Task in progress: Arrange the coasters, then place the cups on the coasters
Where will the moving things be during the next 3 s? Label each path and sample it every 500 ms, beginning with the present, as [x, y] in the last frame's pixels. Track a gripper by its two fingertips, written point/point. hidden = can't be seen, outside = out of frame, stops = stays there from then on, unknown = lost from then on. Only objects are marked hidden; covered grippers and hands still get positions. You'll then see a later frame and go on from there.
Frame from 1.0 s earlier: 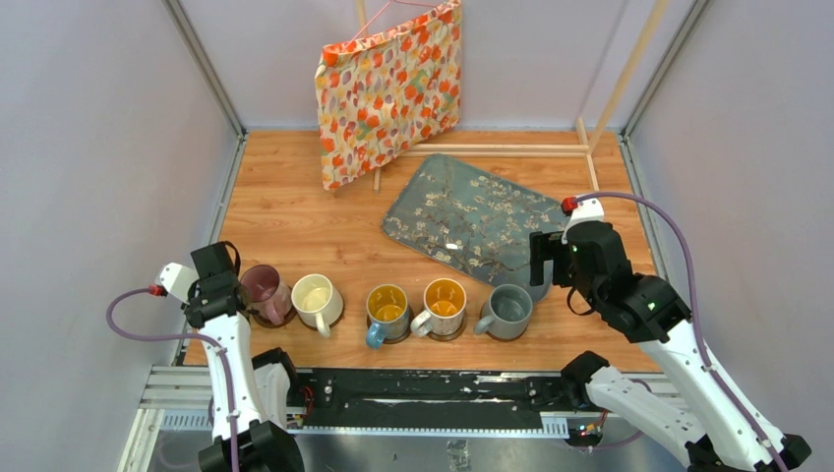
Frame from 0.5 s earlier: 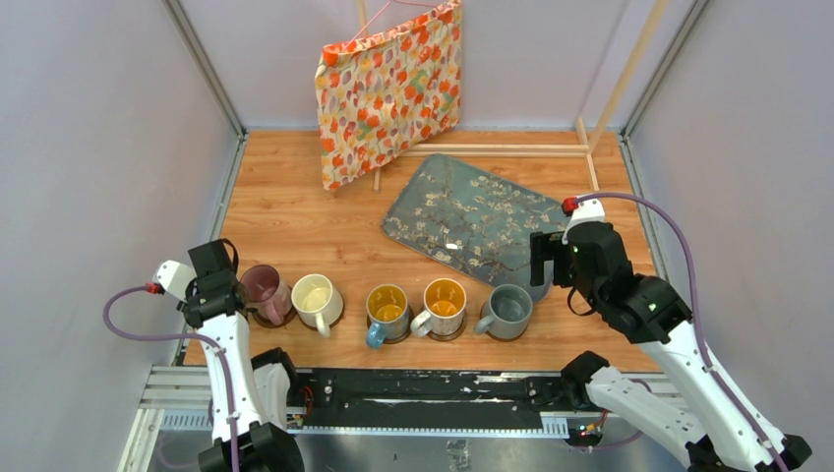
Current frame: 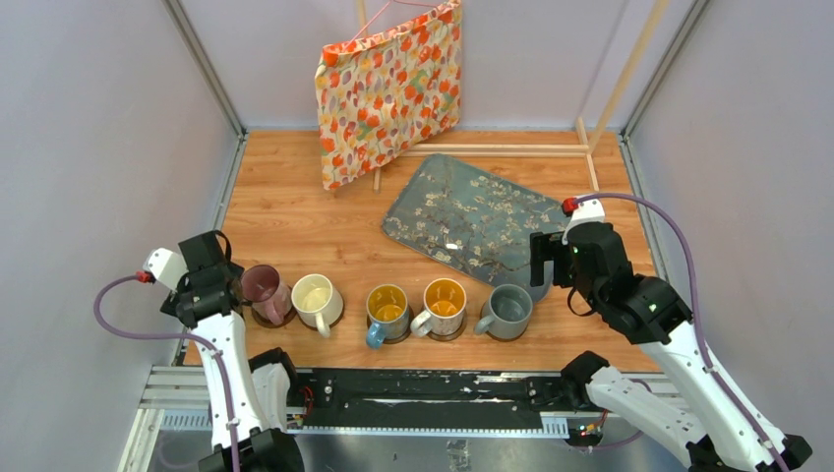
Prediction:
robot's left gripper: [205, 313]/[222, 278] [203, 292]/[230, 257] [232, 259]/[268, 235] [288, 231]/[326, 225] [341, 223]/[376, 231] [338, 210]/[374, 217] [337, 209]/[373, 216]
robot's right gripper: [533, 260]/[578, 253] [533, 259]/[578, 253] [534, 259]/[579, 253] [533, 256]/[578, 252] [519, 238]/[564, 237] [514, 223]/[558, 223] [523, 219]/[568, 220]

